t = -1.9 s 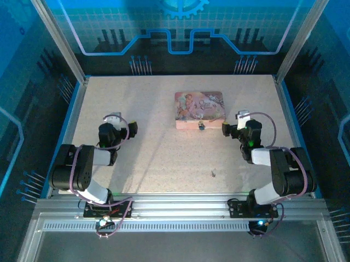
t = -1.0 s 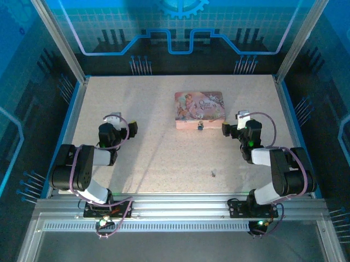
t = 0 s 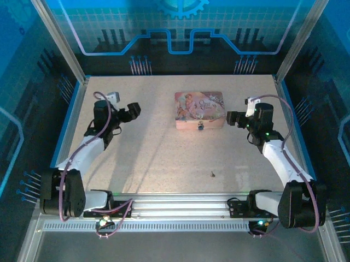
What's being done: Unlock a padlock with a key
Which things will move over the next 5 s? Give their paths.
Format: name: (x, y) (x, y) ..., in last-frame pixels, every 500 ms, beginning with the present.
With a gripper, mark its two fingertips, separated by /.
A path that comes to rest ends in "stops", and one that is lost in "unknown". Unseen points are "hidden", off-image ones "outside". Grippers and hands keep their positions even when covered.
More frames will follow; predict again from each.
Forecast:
pink illustrated tin box: (200, 110) (200, 110) (200, 110) (201, 110) (196, 112) (186, 119) (175, 126) (170, 129) stops
small blue padlock: (201, 126) (200, 126) (201, 126) (200, 126) (197, 128) (189, 134) (181, 141) (178, 145) hidden hidden hidden
robot's left gripper: (119, 107)/(136, 103) (151, 108)/(164, 104) (172, 111)/(184, 108) (176, 111)/(187, 108) (172, 113)/(183, 110) (159, 127)/(171, 123) (148, 139)/(162, 135) (142, 135)/(157, 130) (153, 141)/(167, 139) (174, 151)/(188, 151) (175, 150)/(189, 150)
robot's right gripper: (233, 112)/(252, 113) (228, 107)/(243, 113) (222, 104)/(234, 111) (214, 105)/(225, 112) (209, 107)/(221, 113) (196, 117)/(209, 121) (183, 120)/(196, 122) (191, 118)/(206, 119) (203, 143)/(219, 142) (213, 166)/(225, 166) (212, 172)/(221, 172)

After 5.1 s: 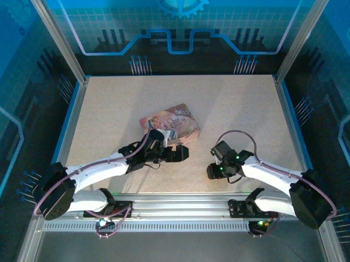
robot's left gripper: (175, 150)/(189, 150) (174, 150)/(188, 150) (174, 150)/(188, 150) (174, 150)/(188, 150) (173, 150)/(188, 150) (173, 148)/(185, 142) (176, 147)/(180, 134) (177, 144)/(173, 129) (180, 140)/(178, 132) (181, 136)/(180, 133) (181, 136)/(181, 135)
robot's right gripper: (211, 172)/(220, 171) (210, 172)/(217, 171) (211, 173)/(216, 172) (214, 173)/(216, 173) (216, 172)/(216, 172) (210, 161)/(210, 161) (197, 144)/(197, 144) (178, 137)/(178, 137) (175, 141)/(175, 141) (178, 141)/(178, 141) (179, 140)/(180, 140)

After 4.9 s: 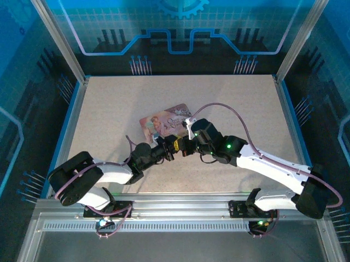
robot's left gripper: (181, 136)/(181, 135) (181, 136)/(181, 135) (181, 136)/(181, 135) (182, 135)/(182, 135) (178, 126)/(178, 125) (175, 124)/(175, 124) stops
robot's right gripper: (179, 139)/(180, 139) (181, 139)/(181, 139) (182, 139)/(182, 139) (183, 140)/(185, 140) (188, 135)/(195, 134) (181, 136)/(185, 134) (175, 139)/(178, 138) stops

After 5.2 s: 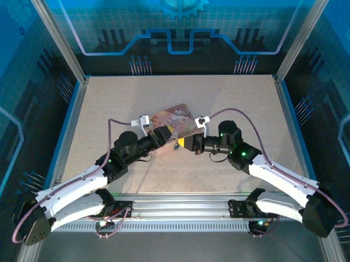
pink illustrated tin box: (170, 129) (170, 129) (170, 129) (166, 126) (163, 122) stops
small blue padlock: (177, 145) (178, 145) hidden (171, 143) (165, 139) (165, 139) hidden hidden hidden hidden hidden
small metal key: (176, 138) (192, 145) (199, 147) (199, 148) (193, 147) (175, 129) (171, 127) (169, 126) stops
robot's left gripper: (166, 128)/(170, 125) (159, 133)/(170, 130) (168, 145)/(180, 143) (155, 142)/(168, 138) (147, 134)/(161, 131) (150, 138)/(163, 135) (152, 139)/(164, 137) (153, 139)/(165, 138) (155, 139)/(166, 138) (159, 139)/(167, 139) (162, 140)/(169, 139)
robot's right gripper: (180, 138)/(181, 138) (196, 144)/(197, 144) (203, 147)/(203, 147) (203, 148)/(203, 148) (196, 148)/(197, 148) (179, 129)/(179, 129) (171, 121)/(171, 121) (172, 123)/(172, 123) (170, 125)/(170, 125) stops

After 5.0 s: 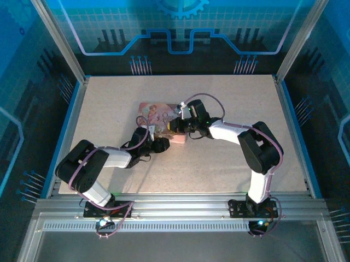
small metal key: (166, 126) (167, 127) (168, 128) (171, 133) (176, 148) (172, 147) (173, 147) (173, 147) (170, 145) stops
robot's right gripper: (169, 125)/(170, 125) (169, 126)/(169, 126) (169, 127)/(169, 127) (176, 135)/(177, 134) (179, 148)/(179, 148) (176, 146)/(176, 146) (177, 147)/(177, 146) (176, 147)/(177, 147) (176, 145)/(176, 145) stops

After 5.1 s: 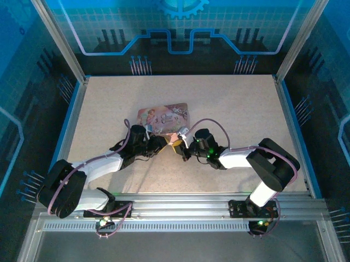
pink illustrated tin box: (163, 125) (162, 125) (162, 124) (159, 124) (158, 124) (159, 123) (163, 123) (164, 125) (163, 128) (162, 131) (161, 132)
small metal key: (169, 144) (168, 144) (168, 143) (167, 143) (166, 142) (169, 143) (173, 145) (172, 146) (169, 151) (167, 155) (165, 157)
robot's left gripper: (165, 142)/(167, 140) (165, 141)/(167, 140) (165, 141)/(167, 139) (164, 141)/(166, 139) (164, 140)/(166, 138) (169, 142)/(171, 140) (172, 142)/(176, 140) (170, 144)/(177, 138) (158, 153)/(163, 146) (155, 154)/(159, 149) (156, 156)/(159, 150)
robot's right gripper: (174, 143)/(175, 143) (174, 143)/(174, 143) (173, 142)/(173, 142) (172, 141)/(172, 141) (169, 140)/(169, 140) (174, 143)/(174, 142) (178, 144)/(178, 144) (177, 146)/(177, 146) (172, 151)/(172, 151) (168, 155)/(168, 155) (165, 156)/(166, 156)

